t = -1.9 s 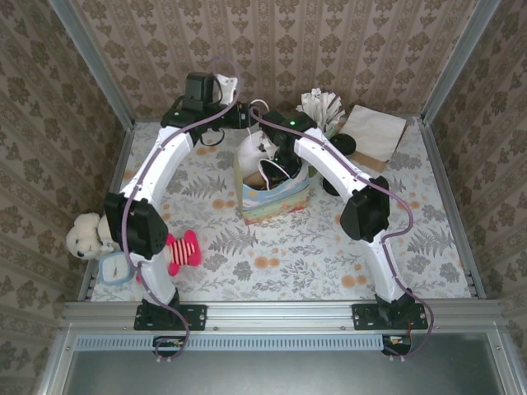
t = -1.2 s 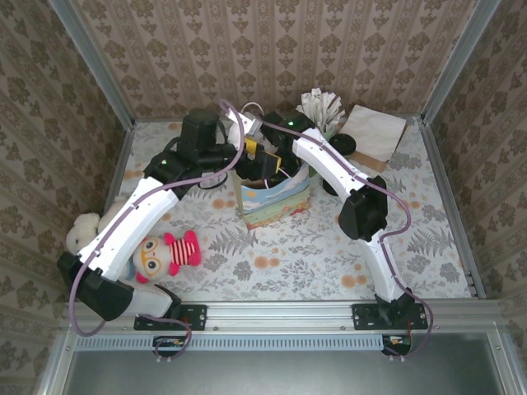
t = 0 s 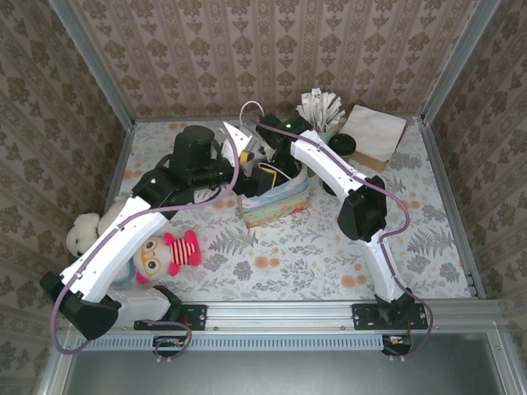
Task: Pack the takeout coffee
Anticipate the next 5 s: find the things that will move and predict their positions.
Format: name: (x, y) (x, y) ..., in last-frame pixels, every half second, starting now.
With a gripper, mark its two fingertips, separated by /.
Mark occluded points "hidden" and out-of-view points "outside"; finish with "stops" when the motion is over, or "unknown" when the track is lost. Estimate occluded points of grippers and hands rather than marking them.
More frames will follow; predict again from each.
landscape-print paper bag: (274, 179) (274, 180) (277, 184) (276, 186) (273, 187) (273, 187) (274, 185) (274, 185) (274, 191) (274, 194) (275, 195)
robot's left gripper: (255, 157)/(275, 174) (260, 168)/(272, 172) (287, 188)/(287, 188) (267, 168)/(281, 190) (234, 147)/(256, 153) (241, 161)/(243, 162) (245, 155)/(245, 155) (247, 154)/(248, 154) (247, 159)/(248, 160) stops
robot's right gripper: (269, 189)/(275, 188) (268, 189)/(274, 189) (271, 196)/(276, 195) (271, 197)/(277, 196) (270, 197)/(275, 196) (271, 199)/(276, 199) (273, 206)/(282, 204) (259, 204)/(281, 198) (263, 210)/(271, 204) (268, 219)/(274, 214) (273, 223)/(279, 216)

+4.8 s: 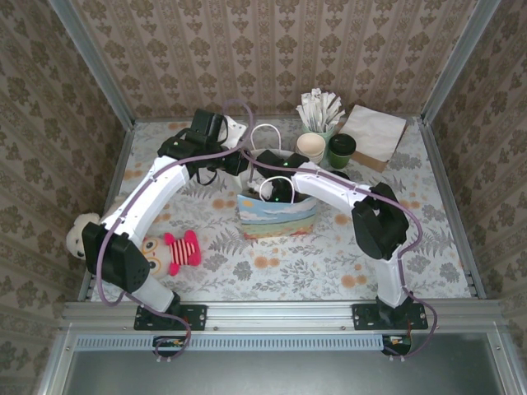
robot's right gripper: (270, 220)/(276, 213) (273, 220)/(280, 213) (276, 219)/(283, 212) (282, 223)/(289, 218) (277, 221)/(285, 214) (277, 221)/(286, 213) (273, 220)/(284, 211) (274, 222)/(286, 211) (270, 219)/(285, 207) (265, 212)/(282, 196) (262, 213)/(282, 193)

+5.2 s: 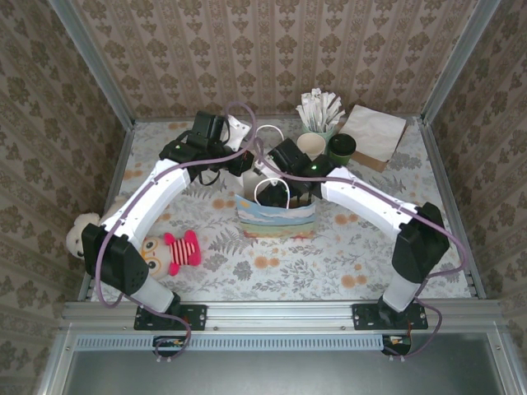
landscape-print paper bag: (276, 194) (283, 192) (288, 190) (288, 189) (287, 187) (286, 185) (286, 186) (288, 191) (285, 193) (276, 186) (272, 180)
robot's left gripper: (251, 160)/(252, 160) (251, 160)/(252, 160) (257, 164)/(258, 164) (259, 156)/(261, 157) (265, 160)/(267, 162) (262, 159)/(264, 160) (264, 154)/(266, 155) (269, 154)/(271, 156) (252, 140)/(260, 148) (200, 131)/(229, 134) (177, 144)/(208, 137)
robot's right gripper: (259, 206)/(280, 185) (270, 177)/(294, 156) (299, 164)/(321, 148) (303, 158)/(321, 137) (289, 152)/(313, 126) (290, 141)/(319, 113) (304, 157)/(319, 131) (297, 160)/(301, 151) (296, 163)/(297, 163) (287, 160)/(287, 160) (290, 157)/(291, 157)

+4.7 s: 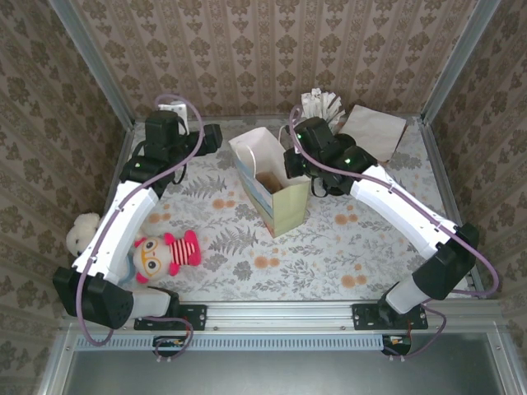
robot's left gripper: (183, 134)/(214, 130) (177, 145)/(208, 137) (181, 147)/(211, 138) (184, 152)/(212, 141) (195, 151)/(223, 142) (207, 142)/(236, 140) (206, 141)/(235, 140) (205, 139)/(234, 142) (207, 139)/(237, 143) (209, 139)/(238, 144) (213, 141)/(241, 147)
robot's right gripper: (289, 157)/(289, 157) (290, 157)/(291, 157) (283, 156)/(305, 152) (343, 136)/(368, 146) (322, 146)/(334, 151) (320, 140)/(329, 142) (321, 142)/(326, 143) (322, 142)/(323, 142) (324, 139)/(325, 139) stops

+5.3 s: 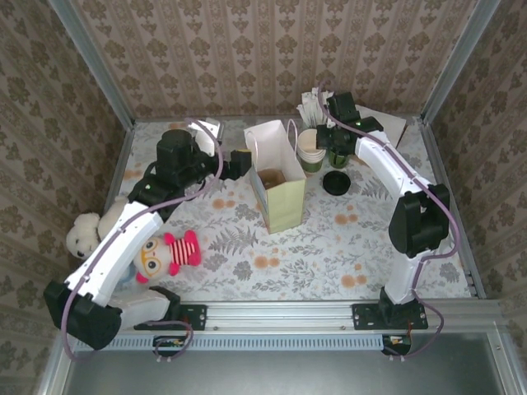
landscape-print paper bag: (275, 176) (275, 176) (270, 167) (243, 138) stops
robot's left gripper: (222, 142)/(249, 152) (325, 181)/(333, 215) (314, 195)/(329, 221) (281, 167)/(303, 184) (292, 153)/(314, 170) (298, 145)/(319, 162) (301, 144)/(317, 158) (302, 145)/(318, 160) (306, 143)/(321, 159) (307, 141)/(323, 156) (303, 149)/(322, 166)

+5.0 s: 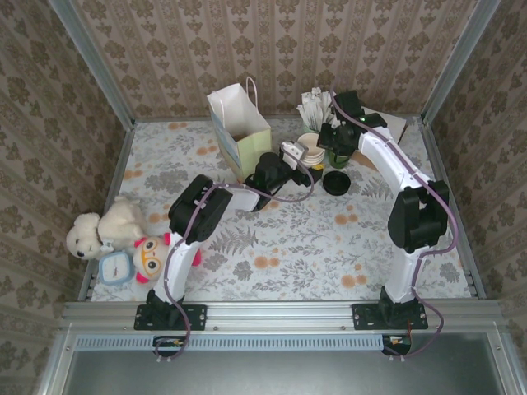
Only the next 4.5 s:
green coffee cup with black lid: (341, 151) (341, 151) (341, 151) (341, 151) (342, 151) (350, 163) (335, 191) (315, 212) stops
robot's left gripper: (303, 149)/(322, 166) (299, 163)/(319, 177) (295, 162)/(318, 174) (291, 167)/(315, 178) (290, 169)/(314, 180) (291, 167)/(315, 177) (266, 173)/(295, 179) (245, 192)/(273, 193) (261, 203)/(287, 204) (263, 211)/(289, 212)
robot's right gripper: (324, 144)/(325, 144) (319, 139)/(333, 143) (348, 130)/(375, 139) (334, 141)/(357, 149) (334, 142)/(353, 148) (345, 148)/(364, 154) (318, 191)/(337, 196) (305, 203)/(333, 208) (302, 203)/(332, 206) (301, 208)/(332, 207)

